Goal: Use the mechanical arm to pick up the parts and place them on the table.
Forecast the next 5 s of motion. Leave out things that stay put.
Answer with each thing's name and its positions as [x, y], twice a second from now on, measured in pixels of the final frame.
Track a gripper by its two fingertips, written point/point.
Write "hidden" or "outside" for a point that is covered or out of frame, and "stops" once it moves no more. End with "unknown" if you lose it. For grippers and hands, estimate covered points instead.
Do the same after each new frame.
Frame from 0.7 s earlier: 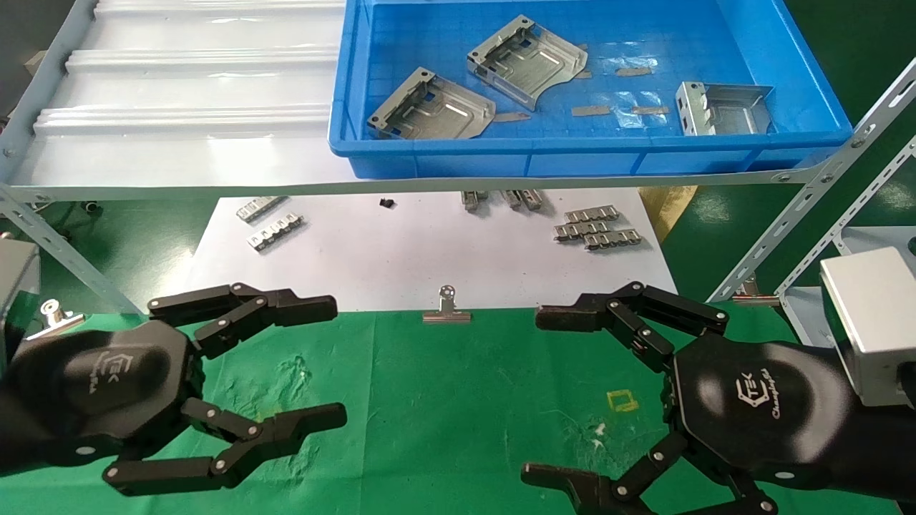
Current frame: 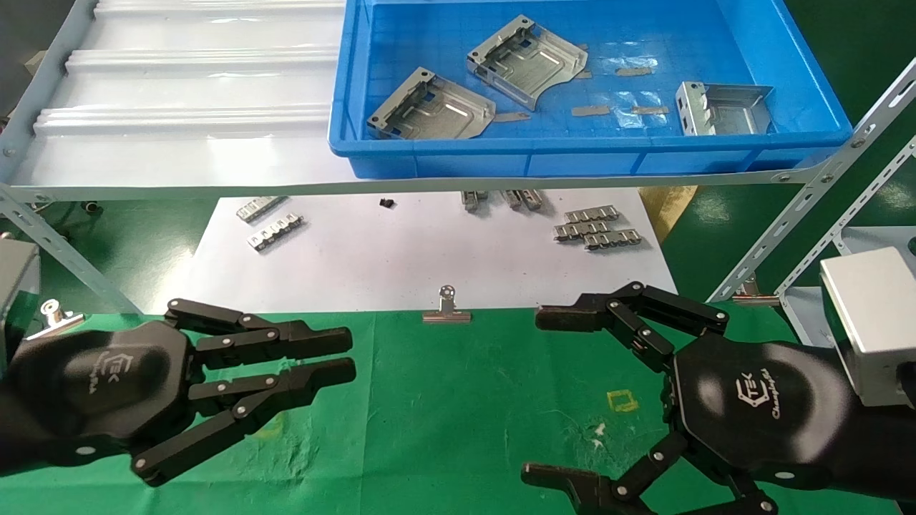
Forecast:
stamped silver metal bracket: [527, 61] [527, 61] [527, 61] [527, 61] [527, 61] [530, 58] [537, 47] [528, 10] [532, 35] [562, 140] [591, 290]
robot's left gripper: [361, 399]/[361, 361] [363, 384]/[363, 375] [363, 383]/[363, 376] [363, 383]/[363, 376] [363, 383]/[363, 376] [363, 383]/[363, 376] [363, 383]/[363, 376] [363, 383]/[363, 376] [362, 394]/[362, 366] [354, 424]/[355, 342] [339, 450]/[343, 323]
robot's right gripper: [540, 490]/[543, 360] [518, 300]/[542, 213] [490, 77]/[533, 27] [484, 64]/[528, 23] [489, 81]/[529, 45] [496, 96]/[522, 74] [500, 89]/[509, 81] [504, 53]/[506, 50] [517, 79]/[518, 76] [561, 190]/[560, 186] [605, 376]/[604, 372]

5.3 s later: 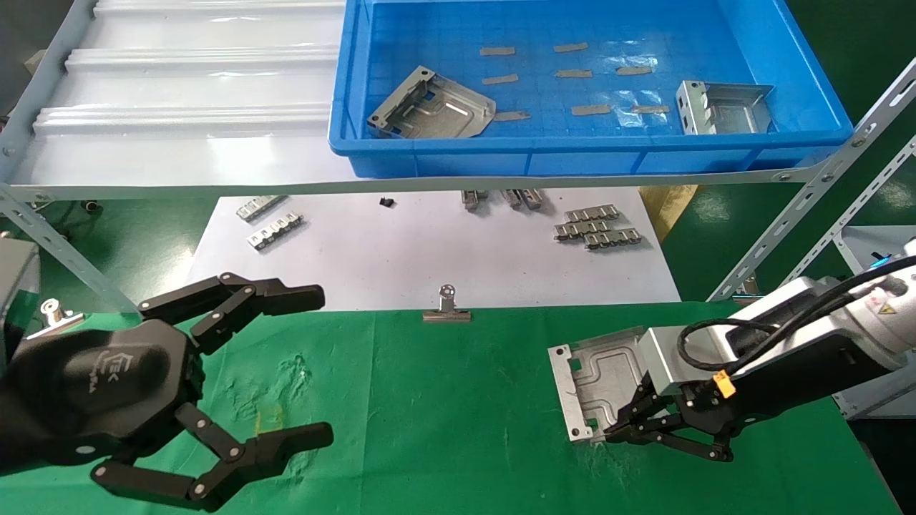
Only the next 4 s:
stamped silver metal bracket: [607, 383] [633, 390] [635, 387] [638, 385] [638, 385] [638, 385] [638, 385] hidden hidden
robot's right gripper: [624, 435]/[623, 432] [646, 458]/[645, 454] [646, 446]/[645, 443] [651, 436]/[649, 430] [613, 433]/[607, 410] [606, 446]/[594, 394] [552, 469]/[544, 399] [507, 470]/[506, 389] [502, 462]/[506, 368]

